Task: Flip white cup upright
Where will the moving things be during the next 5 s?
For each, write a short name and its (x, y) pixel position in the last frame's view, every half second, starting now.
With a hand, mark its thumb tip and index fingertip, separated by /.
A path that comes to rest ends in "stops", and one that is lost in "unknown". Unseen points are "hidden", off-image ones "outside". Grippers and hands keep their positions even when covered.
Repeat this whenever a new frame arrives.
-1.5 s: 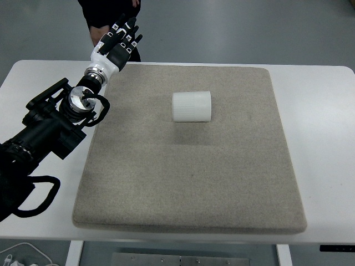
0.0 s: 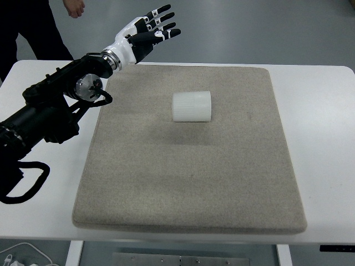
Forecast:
white cup: (192, 106) (192, 106) (192, 106) (192, 106) (192, 106) (192, 106) (191, 108) (190, 108) (194, 89) (196, 71) (189, 58)
black and white robot hand: (180, 32)/(170, 6) (181, 60)/(182, 31) (182, 88)/(194, 56) (184, 111)/(204, 77) (189, 115)/(209, 82) (194, 119)/(213, 88) (194, 123)/(212, 94) (195, 122)/(212, 95) (200, 100)/(212, 72) (205, 78)/(211, 50) (194, 61)/(197, 33)

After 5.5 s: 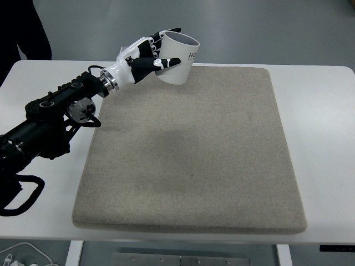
white cup: (177, 58) (172, 60) (167, 78) (168, 85) (169, 90) (171, 93) (172, 95) (167, 101) stops
black and white robot hand: (180, 61)/(180, 29) (174, 67)/(173, 30) (169, 86)/(169, 51) (171, 93)/(170, 58) (173, 98)/(172, 63) (174, 101)/(173, 66) (175, 102)/(171, 64) (175, 93)/(170, 54) (171, 61)/(163, 20) (151, 25)/(139, 7) (138, 14)/(122, 2)

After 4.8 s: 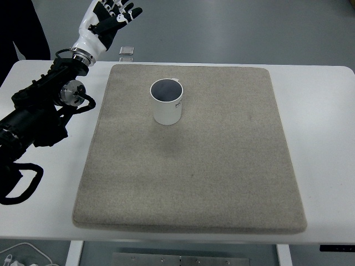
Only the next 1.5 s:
black and white robot hand: (141, 9)/(126, 0) (131, 22)/(115, 6) (128, 23)/(113, 14) (124, 24)/(111, 21)

